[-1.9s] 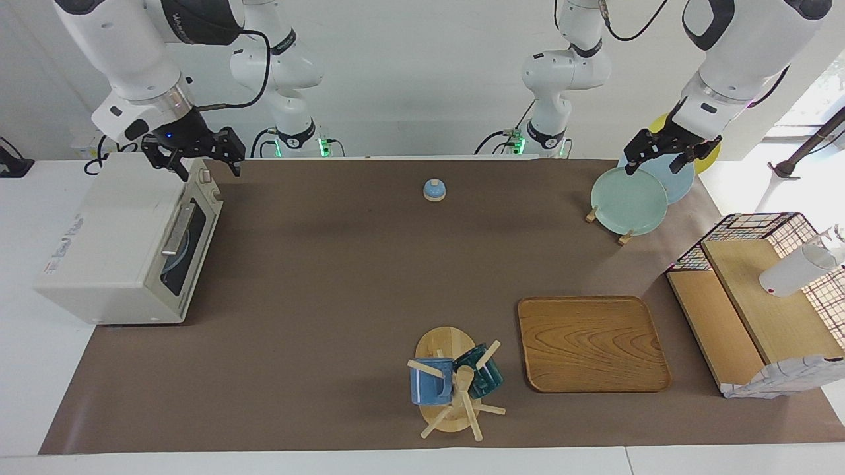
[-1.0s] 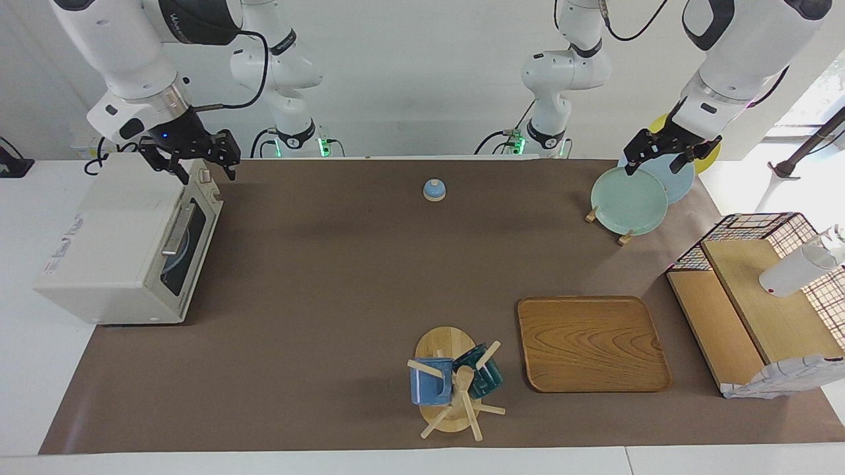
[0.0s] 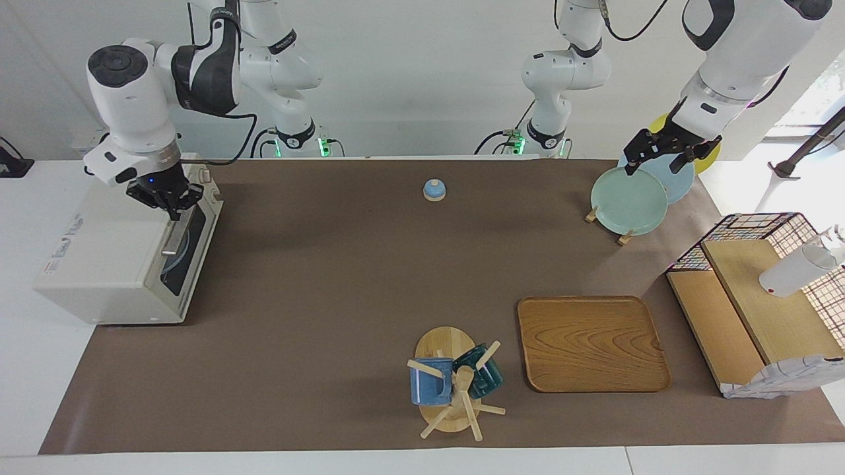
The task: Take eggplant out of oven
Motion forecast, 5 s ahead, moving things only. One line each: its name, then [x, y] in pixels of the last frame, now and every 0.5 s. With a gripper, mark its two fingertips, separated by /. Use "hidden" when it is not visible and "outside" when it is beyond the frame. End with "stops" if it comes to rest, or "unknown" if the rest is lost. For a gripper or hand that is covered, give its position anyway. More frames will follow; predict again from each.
toaster oven door: [189, 245] [189, 245] [191, 246] [202, 249] [218, 257] [228, 265] stops
light blue plate: [186, 249] [186, 249] [186, 249] [186, 249] [186, 249] [186, 249] [186, 249] [186, 249] [186, 249] [201, 257] [259, 255]
dark purple eggplant: hidden hidden hidden hidden [176, 247] [176, 247] [176, 247] [176, 247] [176, 247] [188, 255] [245, 253]
robot's right gripper: [175, 217]/[176, 217] [176, 226]/[177, 226] [181, 227]/[182, 227] [222, 237]/[222, 237] [255, 263]/[255, 263] [267, 277]/[267, 277] [275, 265]/[278, 265] [214, 248]/[244, 250] [217, 254]/[239, 255] [231, 252]/[232, 252] [324, 244]/[325, 244]

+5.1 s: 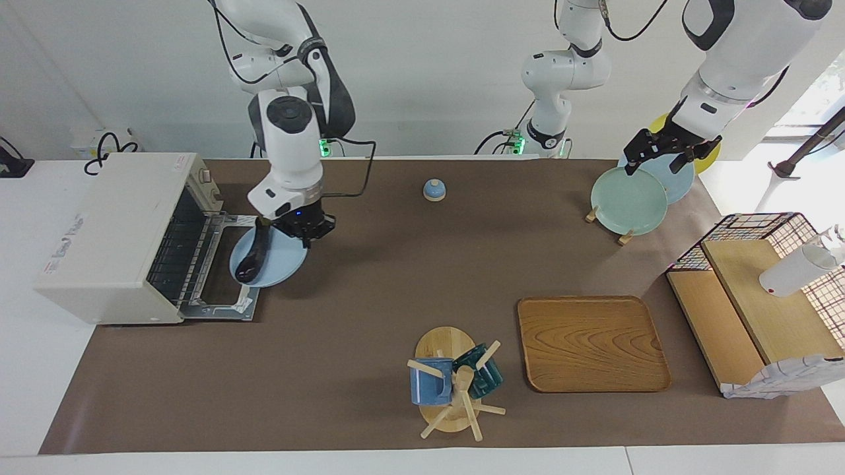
toaster oven door: [230, 267] [230, 267] [230, 267] [230, 267] [230, 267] [230, 267] [223, 262] [209, 253] [197, 247] [191, 246] [189, 245]
light blue plate: [268, 255] [402, 250] [427, 266] [433, 274] stops
dark purple eggplant: [253, 252] [386, 248] [414, 263] [435, 274] [433, 273] [435, 274] [434, 274] [433, 274] [433, 274] [434, 276] [453, 281]
robot's left gripper: [632, 171]/[675, 168] [632, 171]/[675, 168] [631, 171]/[675, 168] [628, 171]/[672, 168] [604, 176]/[648, 176] [514, 204]/[555, 207] [459, 244]/[496, 247] [422, 259]/[457, 264] [412, 262]/[446, 267] [421, 268]/[444, 271] [433, 274]/[444, 275]
robot's right gripper: [339, 242]/[340, 242] [443, 249]/[443, 249] [464, 263]/[467, 263] [441, 261]/[461, 263] [339, 271]/[340, 271] [290, 273]/[290, 273] [271, 278]/[271, 278] [250, 260]/[250, 260] [202, 241]/[203, 241] [179, 225]/[185, 226] [185, 203]/[221, 201]

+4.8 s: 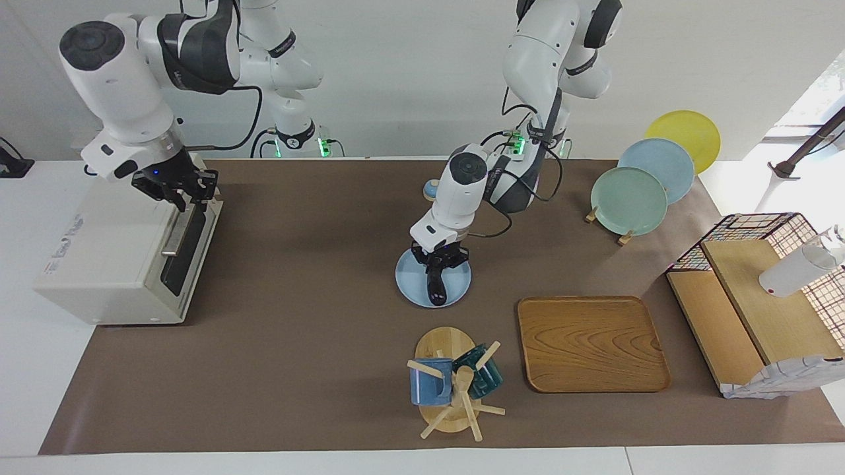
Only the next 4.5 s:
dark purple eggplant: [436, 278] [479, 286] [580, 307] [604, 341] stops
robot's left gripper: [429, 271]/[440, 273] [460, 278]/[472, 278] [570, 294]/[582, 294] [591, 334]/[603, 334] [595, 340]/[606, 339] [588, 338]/[619, 336] [625, 292]/[666, 288] [644, 205]/[688, 202] [634, 166]/[678, 163] [631, 173]/[673, 169]
robot's right gripper: [184, 207]/[205, 206] [188, 203]/[236, 200] [188, 202]/[235, 199] [186, 191]/[234, 189] [183, 188]/[231, 186] stops

